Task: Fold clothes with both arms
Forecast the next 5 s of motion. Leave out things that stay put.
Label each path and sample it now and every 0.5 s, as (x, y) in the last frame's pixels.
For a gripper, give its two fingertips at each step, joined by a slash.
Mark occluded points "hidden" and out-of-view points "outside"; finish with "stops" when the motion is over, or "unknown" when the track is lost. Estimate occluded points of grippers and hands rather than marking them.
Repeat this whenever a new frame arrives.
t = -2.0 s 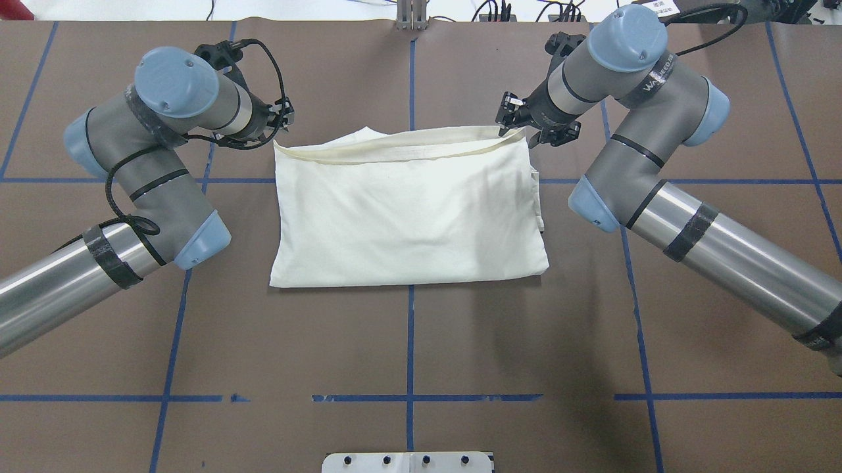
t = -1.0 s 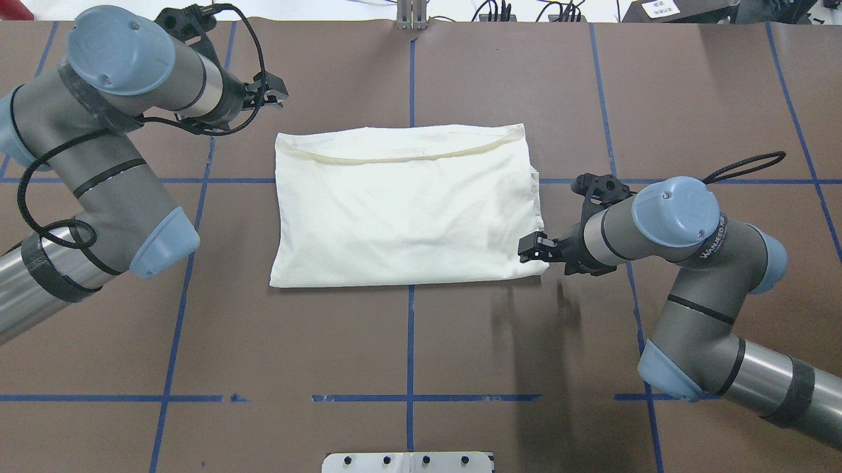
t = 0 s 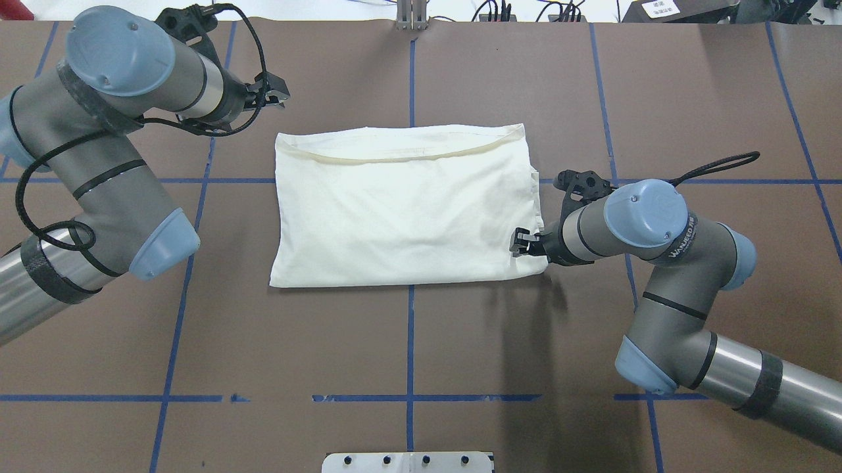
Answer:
cream folded garment: (409, 208) (409, 208) (412, 214) (445, 251) (477, 287) (507, 321) (507, 321) (507, 321) (507, 321) (502, 318) (487, 309)
robot's left gripper: (232, 124)/(281, 105) (233, 125)/(282, 106) (233, 125)/(282, 106) (236, 129)/(284, 109) (243, 136)/(292, 116) (265, 176)/(313, 155) (312, 298)/(352, 269) (329, 343)/(365, 314) (333, 346)/(364, 321) (338, 346)/(364, 325) (354, 332)/(355, 331)
robot's right gripper: (515, 252)/(543, 259) (522, 251)/(536, 255) (540, 268)/(540, 268) (581, 358)/(582, 358) (613, 438)/(616, 438) (587, 422)/(624, 423) (561, 323)/(609, 331) (560, 295)/(608, 305) stops

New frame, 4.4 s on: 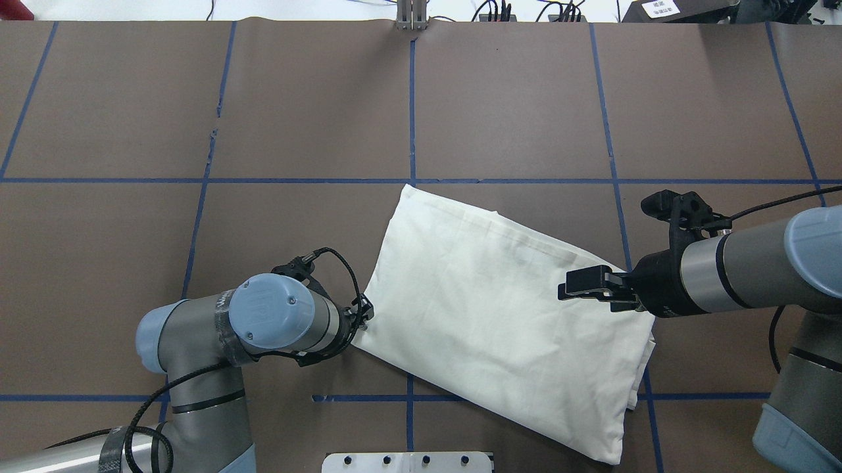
cream folded garment: (507, 321) (491, 311) (476, 302) (456, 284) (424, 243) (414, 231) stops
robot's left gripper: (336, 347)/(365, 324) (354, 335)/(355, 334) (339, 283)/(340, 282) (326, 176)/(327, 175) (347, 118)/(348, 118) (339, 107)/(348, 102) (303, 122)/(340, 104) (270, 187)/(315, 166) (290, 288)/(330, 256) (314, 346)/(349, 310) (319, 360)/(351, 328)
robot's right gripper: (561, 293)/(608, 304) (561, 293)/(609, 303) (562, 291)/(610, 302) (564, 286)/(612, 298) (565, 282)/(613, 294) (559, 279)/(606, 291) (558, 278)/(605, 289) (545, 270)/(592, 282) stops

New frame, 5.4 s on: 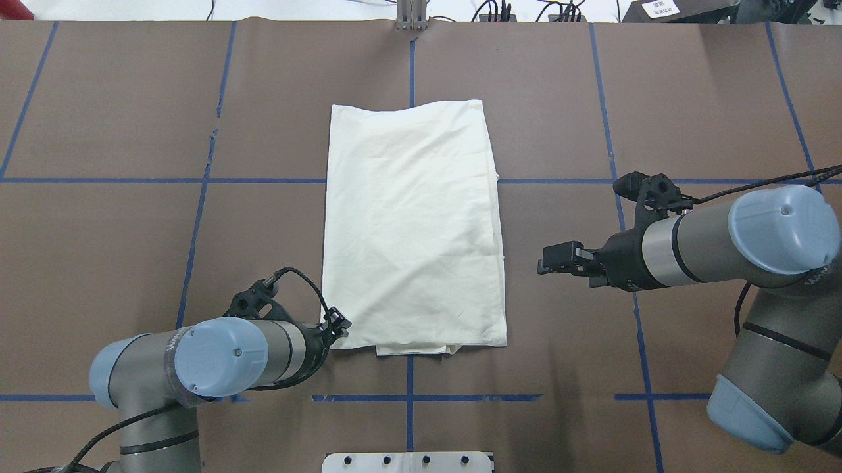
robot's left gripper: (319, 358)/(345, 332) (326, 352)/(338, 339) (333, 347)/(335, 346) (335, 347)/(336, 346) stops
robot's right gripper: (540, 268)/(587, 280) (541, 266)/(588, 278) (542, 267)/(589, 279) (510, 283)/(558, 305) (462, 314)/(509, 341) (447, 315)/(489, 346) (450, 328)/(491, 357) (451, 331)/(492, 360) (455, 328)/(488, 352) (461, 328)/(478, 340) (467, 331)/(468, 331)

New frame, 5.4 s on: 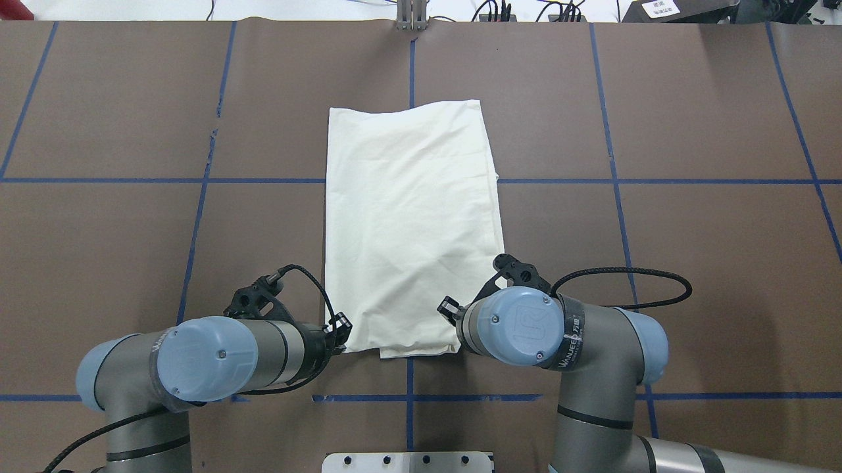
cream folded garment: (413, 230) (417, 251) (416, 296) (416, 303) (418, 261) (417, 245) (416, 231) (415, 217) (411, 211) (399, 201) (399, 201)
robot's left gripper: (340, 347)/(341, 346) (340, 363)/(342, 362) (340, 410)/(342, 409) (340, 393)/(342, 392) (353, 275)/(354, 274) (340, 211)/(341, 210) (342, 181)/(343, 180) (337, 166)/(338, 165) (333, 163)/(334, 162) (316, 153)/(324, 150) (302, 164)/(343, 148)
robot's right gripper: (466, 329)/(466, 329) (476, 351)/(477, 351) (466, 400)/(467, 401) (473, 360)/(474, 360) (474, 281)/(475, 281) (457, 212)/(458, 212) (457, 177)/(457, 177) (462, 167)/(463, 168) (446, 156)/(453, 162) (439, 121)/(474, 151) (458, 102)/(496, 134)

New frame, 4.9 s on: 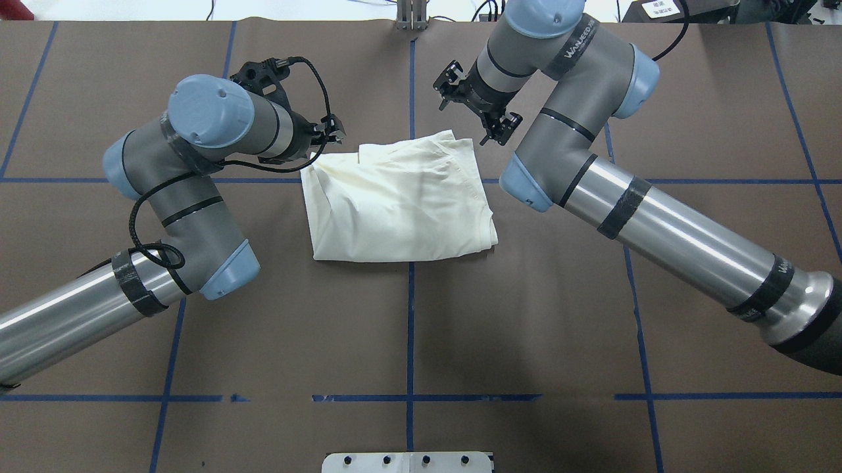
robot's left gripper: (306, 159)/(341, 145) (308, 184)/(345, 162) (319, 196)/(350, 170) (333, 218)/(365, 194) (349, 250)/(380, 229) (349, 286)/(381, 267) (346, 320)/(378, 303) (276, 271)/(310, 255) (111, 187)/(153, 187) outside outside
robot's right gripper: (452, 105)/(489, 136) (497, 94)/(537, 124) (522, 87)/(562, 118) (523, 86)/(564, 116) (523, 87)/(564, 117) (523, 86)/(564, 117) (525, 82)/(566, 113) (552, 82)/(598, 108) (671, 94)/(725, 101) (821, 126)/outside outside

